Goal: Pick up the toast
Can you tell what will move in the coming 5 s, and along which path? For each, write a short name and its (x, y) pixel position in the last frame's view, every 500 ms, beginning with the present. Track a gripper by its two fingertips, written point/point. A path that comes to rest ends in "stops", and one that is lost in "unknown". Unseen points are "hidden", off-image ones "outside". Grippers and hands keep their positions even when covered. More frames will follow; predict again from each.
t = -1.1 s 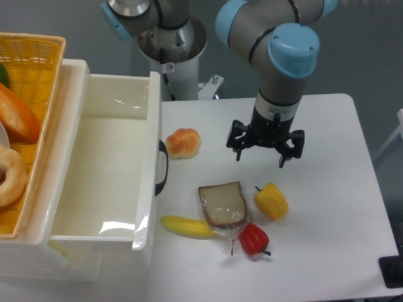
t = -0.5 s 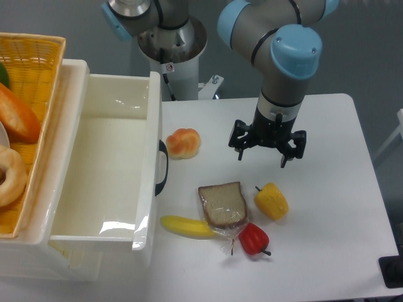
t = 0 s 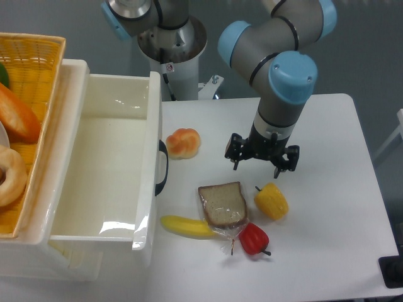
gripper: (273, 176)/(237, 168) (269, 194)/(233, 184) (271, 202)/(237, 193) (266, 212)/(234, 202) (263, 215)/(231, 204) (261, 217)/(230, 205) (256, 222)/(226, 209) (254, 222)/(224, 208) (252, 220)/(222, 207) (251, 219)/(221, 206) (249, 218)/(220, 205)

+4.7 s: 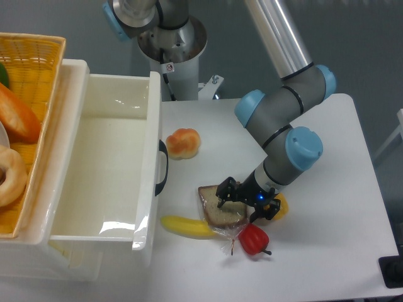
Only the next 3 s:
toast slice in clear plastic bag: (223, 206) (223, 206) (221, 206) (221, 205) (228, 193) (239, 180) (248, 170)
gripper: (249, 219)/(220, 205) (249, 218)/(220, 205) (238, 216)/(225, 211) (236, 213)/(230, 211) (239, 194)/(233, 192) (256, 177)/(250, 175) (263, 165)/(256, 163)

